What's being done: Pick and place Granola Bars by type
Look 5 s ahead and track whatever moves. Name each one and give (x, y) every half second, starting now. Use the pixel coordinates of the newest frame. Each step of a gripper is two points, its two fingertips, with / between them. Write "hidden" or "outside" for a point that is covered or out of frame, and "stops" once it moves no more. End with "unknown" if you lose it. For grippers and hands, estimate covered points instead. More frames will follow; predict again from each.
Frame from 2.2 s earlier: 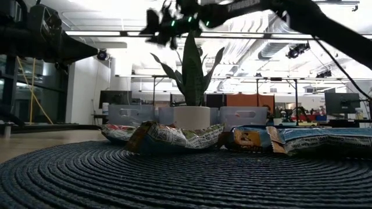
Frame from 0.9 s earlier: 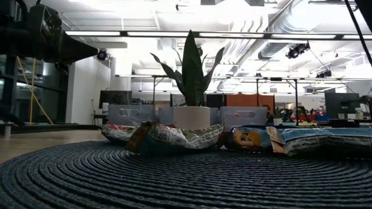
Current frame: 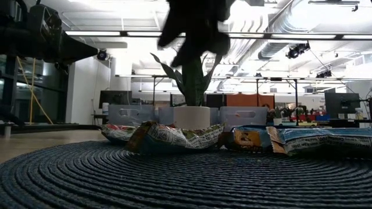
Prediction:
red granola bar: (139, 134) (139, 134) (139, 134) (139, 134) (140, 133) (136, 128) (113, 69) (96, 2) hidden (186, 63) hidden
right gripper: (160, 45)/(173, 65) (154, 71)/(166, 87) (148, 96)/(160, 108) (145, 117)/(155, 124) (146, 133)/(154, 135) (147, 134)/(151, 133) (122, 74)/(127, 73) (105, 7)/(109, 6) outside (187, 63)/(191, 64) (194, 86)/(198, 87)

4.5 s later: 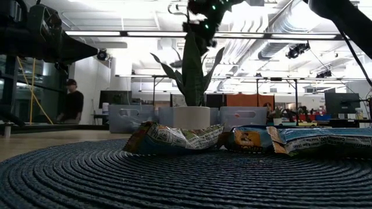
right gripper: (187, 63)/(191, 64) (194, 86)/(198, 87) (199, 105)/(203, 106) (197, 106)/(205, 107) (196, 106)/(206, 107) (189, 83)/(200, 86) (185, 47)/(195, 50) outside outside outside outside

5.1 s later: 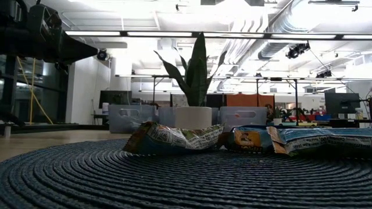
crumpled blue granola bar: (172, 139) (172, 139) (172, 139) (172, 139) (172, 139) (172, 139) (172, 139) (172, 139) (170, 139) (172, 139) (169, 108)
right gripper: outside outside outside (231, 48)/(201, 56) (228, 86)/(192, 85) (207, 107)/(178, 100) (196, 111)/(171, 108) (200, 141)/(172, 130) (196, 152)/(171, 138) (190, 151)/(174, 140) (180, 118)/(174, 109)

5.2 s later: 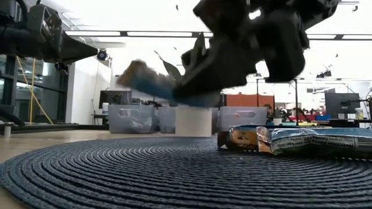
crumpled blue granola bar: (167, 88) hidden hidden hidden (230, 63) (233, 94) (238, 109) hidden hidden hidden hidden
right gripper: (174, 95)/(171, 88) outside outside outside (232, 65)/(226, 63) (236, 95)/(228, 93) (241, 105)/(230, 104) (233, 105)/(224, 100) (232, 45)/(231, 40) (233, 11)/(237, 10) outside

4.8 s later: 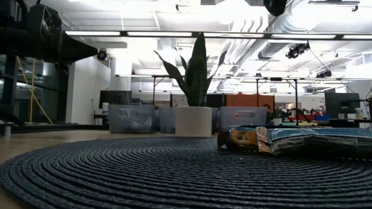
right gripper: outside outside outside (299, 21)/(279, 38) (344, 55)/(319, 75) (356, 98)/(336, 112) (348, 111)/(331, 121) (345, 126)/(328, 132) (346, 152)/(331, 145) (343, 158)/(332, 149) (347, 153)/(336, 143)

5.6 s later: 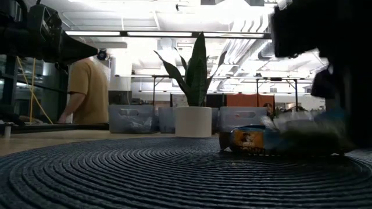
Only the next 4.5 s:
blue granola bar: (320, 129) hidden hidden (227, 3) (235, 52) (241, 74) (238, 93) (240, 108) (241, 113) hidden
right gripper: (355, 145)/(343, 135) outside outside (231, 6)/(225, 5) (237, 55)/(232, 51) (243, 76)/(237, 73) (239, 94)/(234, 92) (242, 105)/(234, 105) (246, 103)/(236, 105) (243, 102)/(234, 100)

